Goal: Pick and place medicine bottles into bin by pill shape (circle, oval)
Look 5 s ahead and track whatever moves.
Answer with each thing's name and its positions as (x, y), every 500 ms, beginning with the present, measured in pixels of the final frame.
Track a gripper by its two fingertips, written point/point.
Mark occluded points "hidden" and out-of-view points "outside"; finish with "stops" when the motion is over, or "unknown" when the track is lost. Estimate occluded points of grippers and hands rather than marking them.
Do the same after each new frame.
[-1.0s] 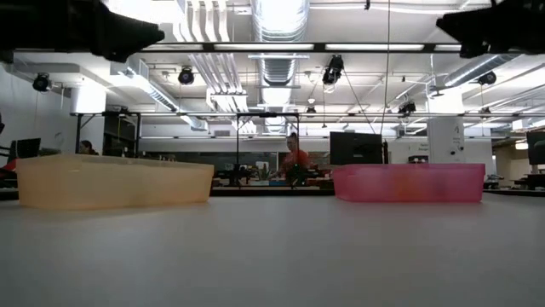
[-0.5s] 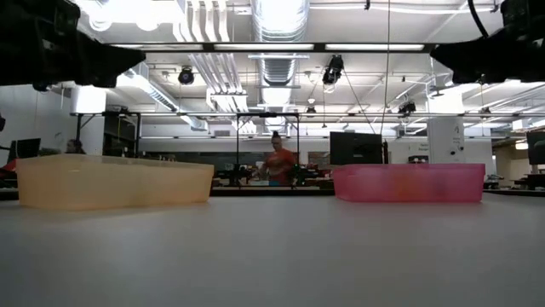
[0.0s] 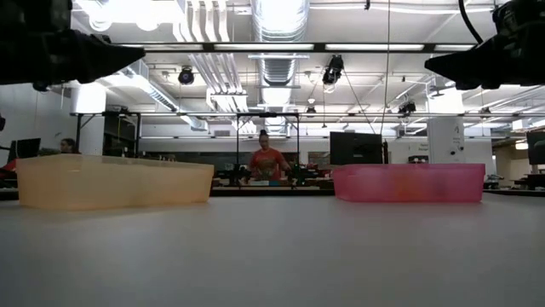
robot's left gripper: (144, 62)/(143, 62) (146, 70)/(145, 70) (147, 77)/(147, 77) stops

